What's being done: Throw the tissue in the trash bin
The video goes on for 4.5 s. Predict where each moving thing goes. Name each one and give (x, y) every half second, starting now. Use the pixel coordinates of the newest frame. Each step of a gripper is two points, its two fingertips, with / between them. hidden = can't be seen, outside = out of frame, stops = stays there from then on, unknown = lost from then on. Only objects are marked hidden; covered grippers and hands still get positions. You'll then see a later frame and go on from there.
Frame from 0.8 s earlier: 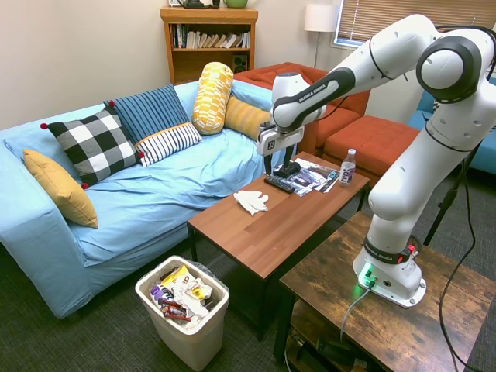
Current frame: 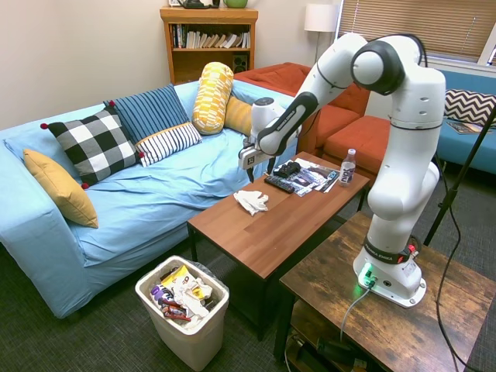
crumpled white tissue: (252, 202) (252, 202) (252, 202) (252, 202) (253, 201) (241, 213) (220, 233) (199, 258) (193, 277) (193, 282)
robot gripper: (253, 182)/(269, 174) (237, 196)/(254, 188) (239, 203)/(255, 195) (243, 206)/(254, 199) (246, 204)/(252, 199) (233, 214)/(238, 211) (210, 235)/(214, 231) (187, 259)/(191, 255) (180, 277)/(186, 271) (176, 279)/(190, 267)

